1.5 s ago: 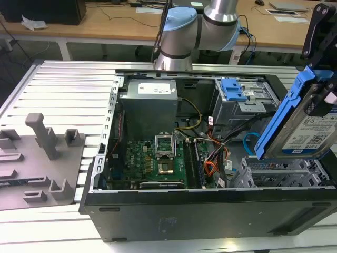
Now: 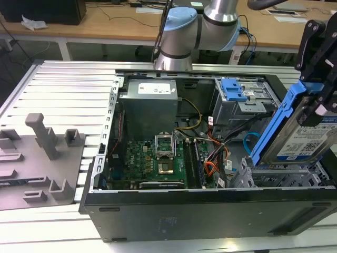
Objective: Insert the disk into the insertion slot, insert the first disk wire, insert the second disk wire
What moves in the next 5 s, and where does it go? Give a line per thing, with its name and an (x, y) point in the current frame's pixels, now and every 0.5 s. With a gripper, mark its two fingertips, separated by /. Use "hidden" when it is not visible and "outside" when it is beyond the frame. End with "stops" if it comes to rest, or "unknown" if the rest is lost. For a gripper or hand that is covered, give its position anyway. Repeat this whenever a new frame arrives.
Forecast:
hard disk in blue caddy: (304, 127) (303, 129) (301, 128) (299, 126) (297, 130) (295, 134) (294, 138) (292, 140) (290, 142) (289, 144) (287, 145)
black two-finger gripper: (306, 124)/(303, 116) (305, 126)/(302, 118) (303, 125)/(300, 117) (299, 123)/(296, 115) (297, 128)/(294, 120) (295, 133)/(292, 125) (293, 137)/(290, 129) (292, 139)/(289, 131) (290, 141)/(287, 133) (289, 142)/(286, 134) (288, 144)/(284, 136)

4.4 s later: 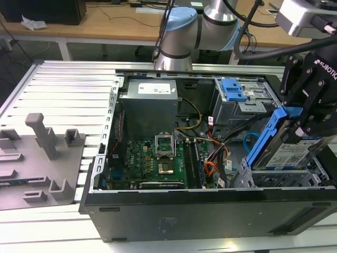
hard disk in blue caddy: (289, 143) (287, 145) (286, 146) (285, 148) (275, 165) (269, 176) stops
black two-finger gripper: (289, 142)/(286, 134) (288, 144)/(285, 136) (287, 145)/(283, 137) (285, 147)/(282, 139) (286, 148)/(279, 133) (286, 147)/(278, 131) (283, 142)/(280, 136) (282, 140)/(281, 138) (282, 141)/(281, 138) (281, 142)/(280, 140) (280, 144)/(279, 141)

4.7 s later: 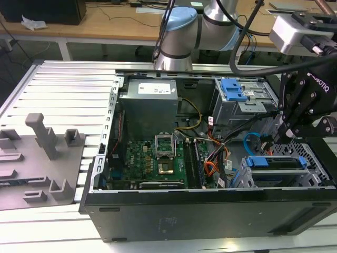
black two-finger gripper: (281, 143)/(280, 140) (280, 144)/(279, 142) (278, 146)/(277, 143) (277, 147)/(276, 144) (276, 149)/(275, 147) (276, 152)/(275, 150) (278, 155)/(277, 152) (279, 156)/(278, 154) (279, 157)/(278, 154) (280, 157)/(279, 154) (282, 157)/(281, 154)

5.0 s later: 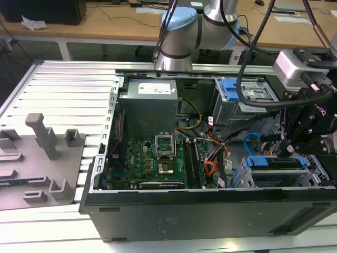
black two-finger gripper: (282, 157)/(281, 154) (284, 157)/(283, 154) (286, 155)/(285, 153) (287, 154)/(286, 151) (287, 154)/(286, 151) (290, 157)/(284, 147) (290, 157)/(282, 142) (288, 153)/(280, 139) (286, 150)/(279, 136) (285, 147)/(278, 134) (283, 145)/(277, 132)

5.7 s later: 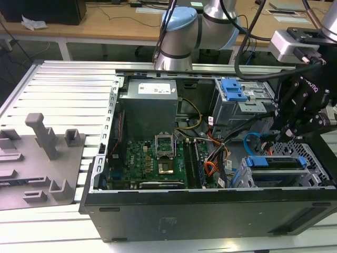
black two-finger gripper: (281, 141)/(275, 129) (278, 139)/(272, 126) (276, 140)/(271, 127) (275, 141)/(270, 129) (273, 140)/(271, 133) (272, 139)/(271, 135) (272, 139)/(271, 135) (273, 140)/(272, 137) (275, 142)/(274, 139) (276, 144)/(275, 141) (277, 147)/(276, 144)

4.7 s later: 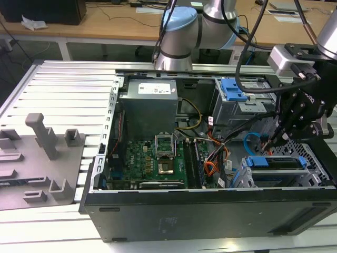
red and orange power wire with black connector: (270, 146) (271, 147) (273, 148) (274, 150) (275, 151) (277, 153) (278, 154) stops
black two-finger gripper: (276, 145)/(275, 142) (278, 148)/(277, 145) (280, 151)/(278, 147) (281, 153)/(280, 150) (283, 155)/(282, 152) (284, 158)/(283, 155) (286, 161)/(285, 158) (288, 163)/(287, 160) stops

